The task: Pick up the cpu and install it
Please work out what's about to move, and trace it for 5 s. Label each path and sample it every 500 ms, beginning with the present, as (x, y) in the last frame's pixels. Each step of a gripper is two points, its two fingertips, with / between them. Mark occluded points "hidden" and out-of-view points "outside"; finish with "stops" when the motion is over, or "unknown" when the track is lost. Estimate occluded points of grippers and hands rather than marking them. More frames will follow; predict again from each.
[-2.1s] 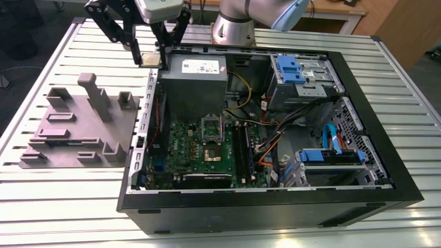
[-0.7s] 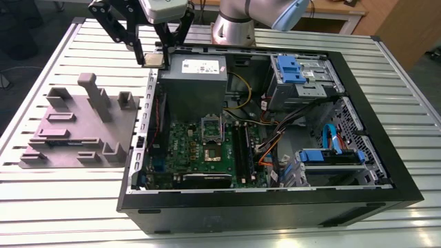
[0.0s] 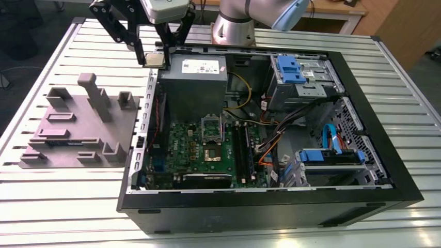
silver square CPU chip: (154, 60) (154, 60) (156, 60) (158, 61) (162, 61) (167, 61) (171, 61) (174, 61) (176, 61) stops
gripper: (168, 66)/(146, 65) (168, 66)/(146, 65) (169, 66)/(146, 65) (171, 66)/(149, 66) (176, 66)/(154, 66) (181, 66)/(158, 66) (185, 66)/(163, 66) (189, 66)/(167, 66) stops

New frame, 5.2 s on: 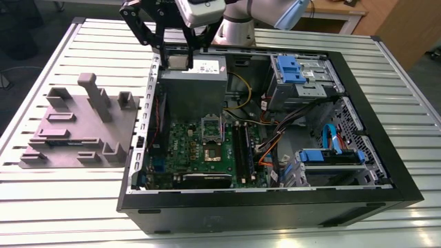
silver square CPU chip: (178, 62) (183, 63) (191, 64) (200, 65) (202, 67) (203, 71) (211, 72) (217, 74) (217, 75) (217, 77) (218, 79)
gripper: (191, 68)/(169, 67) (196, 68)/(173, 68) (203, 69)/(181, 68) (211, 69)/(189, 69) (213, 71)/(192, 70) (215, 75)/(193, 75) (223, 76)/(201, 76) (230, 78)/(208, 77) (231, 82)/(209, 81) stops

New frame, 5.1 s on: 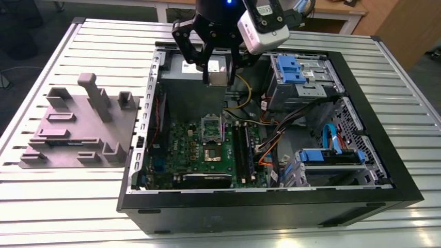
gripper: (230, 83)/(209, 82) (230, 84)/(209, 83) (231, 85)/(209, 85) (231, 86)/(209, 85) (231, 86)/(209, 85) (231, 87)/(209, 87) (230, 89)/(209, 88) stops

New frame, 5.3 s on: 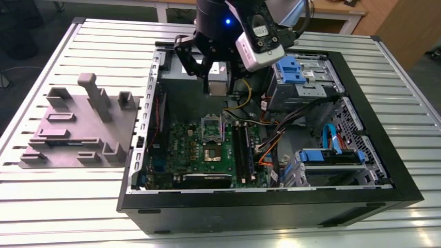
silver square CPU chip: (218, 88) (218, 89) (217, 91) (217, 92) (217, 93) (217, 95) (217, 96) (216, 97) (216, 98) stops
gripper: (230, 92)/(209, 92) (230, 93)/(209, 93) (230, 94)/(209, 94) (229, 96)/(209, 95) (229, 97)/(209, 97) (229, 99)/(209, 98) (229, 100)/(209, 99) (229, 101)/(209, 100) (229, 102)/(209, 102) stops

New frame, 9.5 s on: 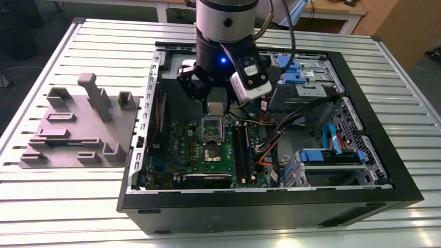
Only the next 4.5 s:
silver square CPU chip: (216, 108) (216, 109) (216, 112) (216, 115) (216, 115) (216, 116) (216, 116) (216, 117) (215, 119) (215, 121)
gripper: (227, 112)/(209, 112) (227, 112)/(208, 112) (227, 114)/(209, 114) (227, 118)/(209, 118) (228, 120)/(209, 119) (228, 120)/(209, 119) (228, 120)/(209, 119) (228, 120)/(209, 120) (227, 123)/(209, 122) (227, 125)/(208, 125)

